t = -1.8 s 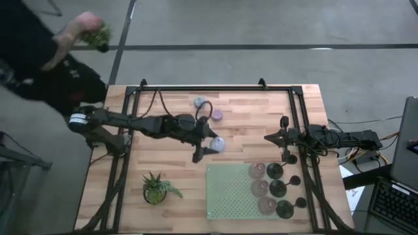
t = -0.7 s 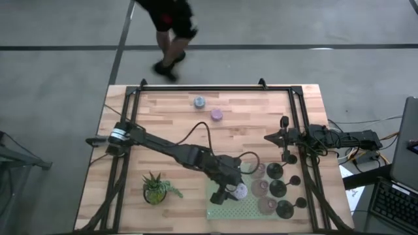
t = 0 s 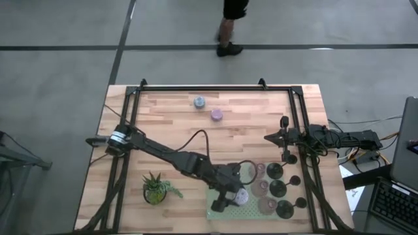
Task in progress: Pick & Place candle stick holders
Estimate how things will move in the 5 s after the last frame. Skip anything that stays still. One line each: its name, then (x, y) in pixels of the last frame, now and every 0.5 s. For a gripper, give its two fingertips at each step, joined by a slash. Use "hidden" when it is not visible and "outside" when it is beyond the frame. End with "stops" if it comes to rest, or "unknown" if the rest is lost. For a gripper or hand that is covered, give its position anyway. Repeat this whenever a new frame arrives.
white speckled candle holder: (240, 196) (237, 200) (235, 204) (236, 204) stops
robot's left gripper: (245, 192)/(240, 208) (240, 201)/(232, 215) (242, 199)/(233, 215) (243, 198)/(233, 214) (233, 192)/(226, 208) (237, 188)/(231, 203) (234, 180)/(228, 194) (228, 143)/(226, 157) (210, 119)/(212, 130) (209, 103)/(214, 113) (213, 106)/(217, 117)

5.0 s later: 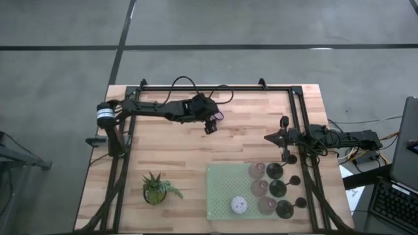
pink candle holder: (216, 115) (216, 115) (216, 115) (216, 115) (216, 115) (216, 115) (218, 124) (221, 139) (224, 154) (228, 168) (232, 180)
robot's left gripper: (213, 106)/(217, 117) (213, 113)/(217, 127) (216, 114)/(219, 127) (215, 109)/(219, 121) (215, 105)/(219, 117) (216, 108)/(220, 119) (217, 109)/(221, 118) (219, 110)/(222, 120) (227, 134)/(226, 147) (236, 168)/(232, 183) (240, 176)/(235, 190)

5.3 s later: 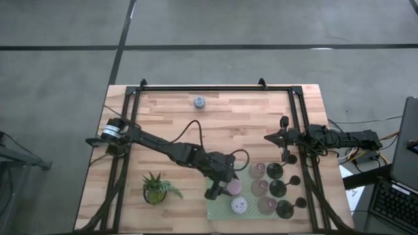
robot's left gripper: (239, 181)/(233, 195) (242, 180)/(236, 195) (242, 181)/(236, 195) (243, 180)/(237, 195) (243, 177)/(235, 195) (235, 163)/(230, 181) (214, 131)/(218, 148) (191, 113)/(200, 127) (186, 106)/(196, 116) (189, 93)/(199, 101) (195, 91)/(206, 98)

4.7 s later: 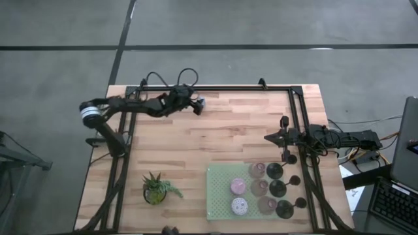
blue patterned candle holder: (199, 102) (199, 102) (199, 102) (200, 103) (203, 106) (214, 122) (224, 138) (232, 151) (234, 161) (236, 168) (236, 169)
robot's left gripper: (193, 91)/(203, 98) (196, 92)/(206, 99) (196, 96)/(206, 103) (196, 98)/(205, 104) (200, 101)/(207, 108) (208, 104)/(214, 113) (227, 129)/(228, 143) (239, 148)/(237, 163) (240, 160)/(237, 174) (240, 163)/(236, 177) (241, 163)/(237, 179)

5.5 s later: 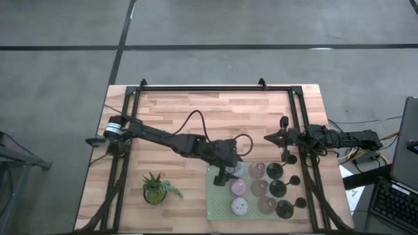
robot's left gripper: (243, 162)/(239, 178) (247, 161)/(243, 177) (242, 163)/(242, 164) (220, 151)/(220, 152) (187, 133)/(187, 134) (173, 132)/(173, 132) (167, 134)/(167, 134) (164, 133)/(164, 133) stops

